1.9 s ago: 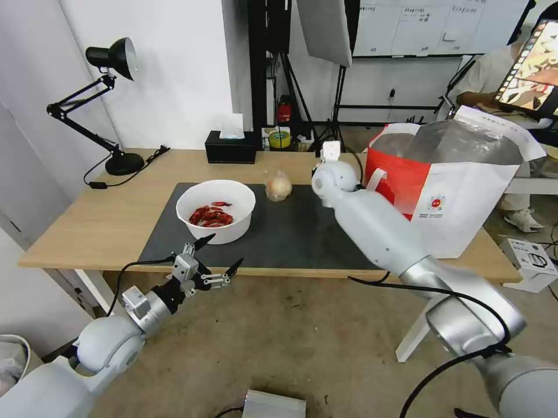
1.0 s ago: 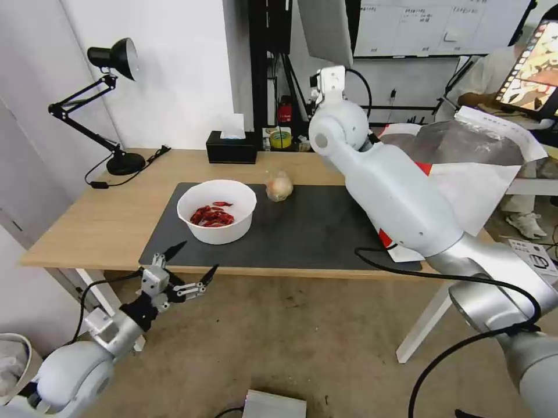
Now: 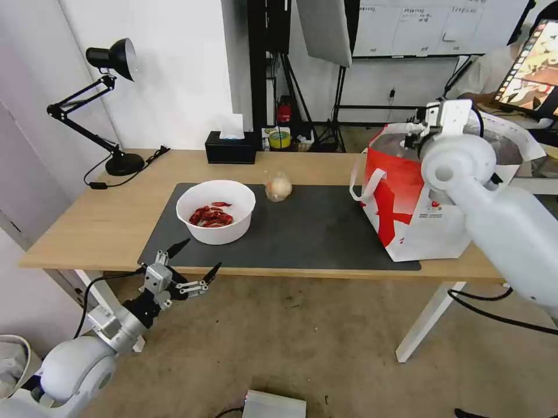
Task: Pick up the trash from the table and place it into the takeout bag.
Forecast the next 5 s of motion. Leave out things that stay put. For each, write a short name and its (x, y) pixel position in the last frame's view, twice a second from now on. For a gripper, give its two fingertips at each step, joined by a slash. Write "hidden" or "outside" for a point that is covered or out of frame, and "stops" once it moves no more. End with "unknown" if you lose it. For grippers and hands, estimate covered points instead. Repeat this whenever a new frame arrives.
robot's left gripper: (187, 240)/(220, 264) (189, 240)/(222, 265) (189, 239)/(223, 264) (192, 235)/(225, 260) (191, 233)/(225, 257) (185, 239)/(219, 263) (187, 243)/(221, 267) (187, 251)/(221, 274) stops
robot's right gripper: (419, 131)/(419, 131) (437, 137)/(416, 137) (456, 139)/(410, 138) (425, 115)/(382, 117) (376, 168)/(338, 181) (362, 227)/(325, 240) (367, 245)/(329, 254) (370, 257)/(332, 264) (368, 267)/(330, 274) (368, 270)/(330, 276) (355, 219)/(320, 228)

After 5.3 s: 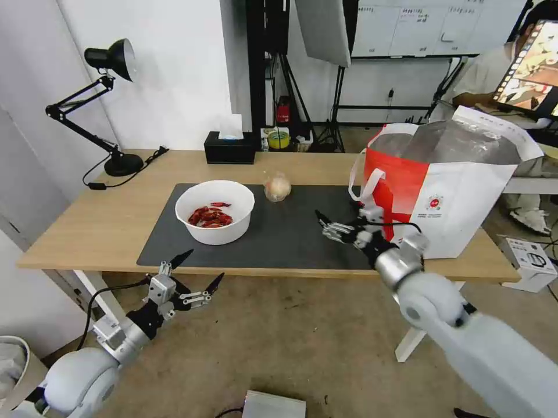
bun in clear plastic wrap: (278, 186) (278, 186) (278, 186) (278, 186) (277, 186) (278, 181) (285, 165) (321, 130) (379, 101) (423, 121) (421, 139)
robot's left gripper: (190, 251)/(223, 275) (186, 254)/(219, 276) (183, 256)/(215, 277) (183, 254)/(215, 276) (184, 255)/(216, 277) (183, 255)/(216, 277) (183, 255)/(216, 277) (173, 262)/(208, 283) (168, 266)/(205, 287) (173, 265)/(209, 286) (176, 264)/(212, 286)
robot's right gripper: (348, 203)/(315, 213) (316, 181)/(285, 188) (301, 169)/(273, 175) (295, 174)/(268, 179) (295, 181)/(268, 186) (287, 186)/(275, 188) (293, 169)/(292, 170) (311, 138)/(310, 139) (395, 97)/(393, 97) (431, 125)/(430, 125) (446, 138)/(429, 138)

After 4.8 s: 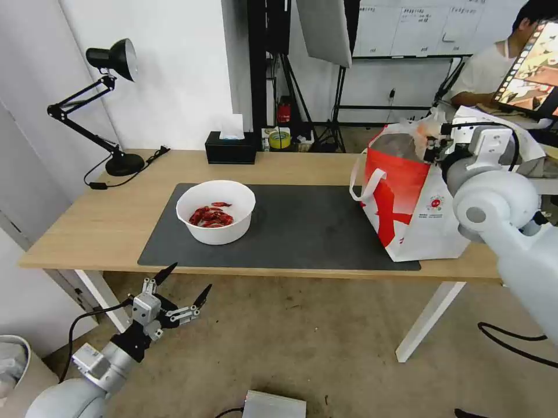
bun in clear plastic wrap: (429, 135) (408, 145) hidden hidden hidden hidden hidden hidden hidden hidden hidden
robot's left gripper: (175, 265)/(211, 286) (176, 263)/(212, 285) (175, 262)/(211, 284) (174, 261)/(210, 283) (171, 260)/(208, 282) (170, 261)/(207, 282) (171, 261)/(208, 282) (171, 262)/(207, 282) (149, 221)/(188, 233) (141, 187)/(177, 190) (160, 198)/(193, 200)
robot's right gripper: (439, 137)/(431, 137) (457, 138)/(423, 138) (469, 139)/(419, 140) (463, 128)/(415, 129) (385, 146)/(346, 155) (371, 201)/(334, 215) (380, 242)/(341, 251) stops

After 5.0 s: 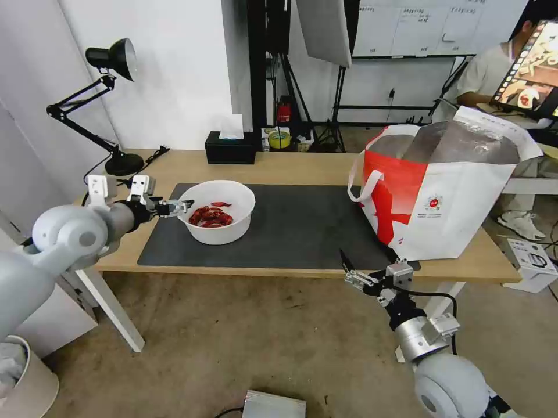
white bowl with red scraps: (216, 211) (216, 211) (216, 211) (216, 211) (221, 212) (221, 215) (239, 185) (290, 148) (342, 111) (386, 97) (414, 107)
robot's left gripper: (160, 198)/(193, 200) (164, 201)/(197, 201) (171, 205)/(203, 205) (174, 208)/(198, 207) (186, 210)/(192, 210) (189, 207)/(189, 207) (204, 171)/(205, 171) (236, 125)/(237, 125) (295, 95)/(295, 95) (338, 82)/(338, 82) (367, 94)/(368, 94)

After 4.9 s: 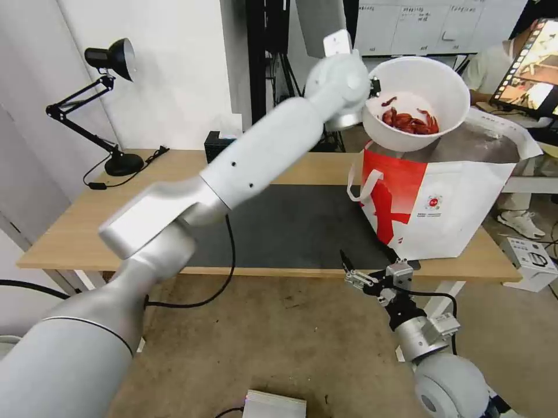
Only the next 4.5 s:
white bowl with red scraps: (415, 104) (411, 121) (417, 140) hidden hidden hidden hidden hidden hidden hidden
robot's left gripper: (365, 91)/(366, 91) (365, 106)/(365, 106) (385, 119)/(385, 119) (375, 129)/(390, 130) (334, 122)/(370, 126) (246, 146)/(282, 158) (189, 183)/(226, 195) (188, 222)/(225, 231) (184, 235)/(221, 243) (184, 234)/(222, 242)

